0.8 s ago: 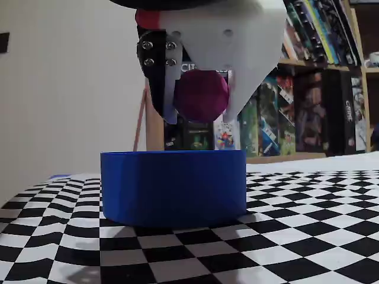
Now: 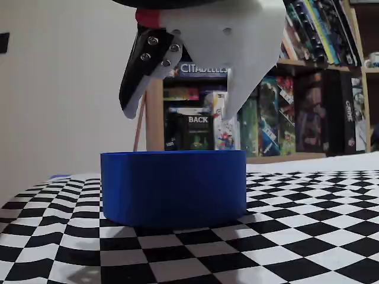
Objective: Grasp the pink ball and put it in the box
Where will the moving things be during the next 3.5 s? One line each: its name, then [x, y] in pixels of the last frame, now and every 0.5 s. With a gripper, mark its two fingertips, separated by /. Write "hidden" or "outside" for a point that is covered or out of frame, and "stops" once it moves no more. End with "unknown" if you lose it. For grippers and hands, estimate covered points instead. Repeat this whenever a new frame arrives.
gripper: [130, 118]/[226, 121] outside outside outside outside outside outside [215, 168]/[213, 160]

